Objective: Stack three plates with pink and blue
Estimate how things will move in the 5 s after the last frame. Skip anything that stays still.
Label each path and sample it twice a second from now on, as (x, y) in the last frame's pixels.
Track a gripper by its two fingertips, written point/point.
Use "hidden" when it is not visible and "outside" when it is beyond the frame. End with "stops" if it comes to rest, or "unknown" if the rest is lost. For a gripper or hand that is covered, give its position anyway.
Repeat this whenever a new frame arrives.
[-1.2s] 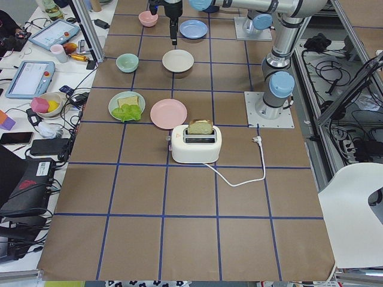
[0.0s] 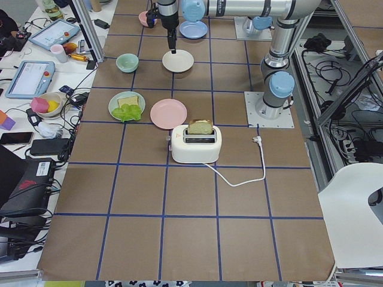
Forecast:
pink plate: (169, 114) (169, 114) (169, 114) (169, 111) (168, 102) (169, 84) (173, 60) (176, 56) (177, 57) stops
blue plate: (193, 29) (193, 29) (193, 29) (193, 29) (193, 29) (192, 28) (189, 28) (187, 26) (184, 25) (182, 27) (181, 37)
left gripper: (174, 53)/(174, 51) (167, 80)/(167, 77) (165, 99)/(165, 96) (169, 100)/(170, 97) (169, 89)/(170, 87) (170, 71)/(170, 69) (172, 48)/(172, 46) (175, 44)/(175, 42) (171, 46)/(171, 44) (167, 49)/(168, 46) (173, 45)/(174, 43)
right gripper: outside outside outside (191, 19)/(191, 16) (192, 22)/(192, 19) (191, 23)/(191, 20) (188, 21)/(188, 19) (186, 19)/(186, 17) (184, 18)/(184, 16) (182, 18)/(182, 16) outside

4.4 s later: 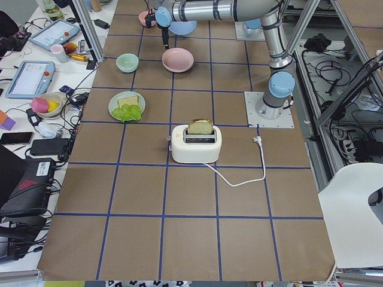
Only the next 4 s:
blue plate: (183, 25) (181, 36) (180, 47) (179, 54) (178, 59) stops
left gripper: (166, 49)/(167, 46) (173, 46)/(173, 43) (179, 43)/(179, 41) (181, 42)/(181, 40) (178, 44)/(178, 41) stops

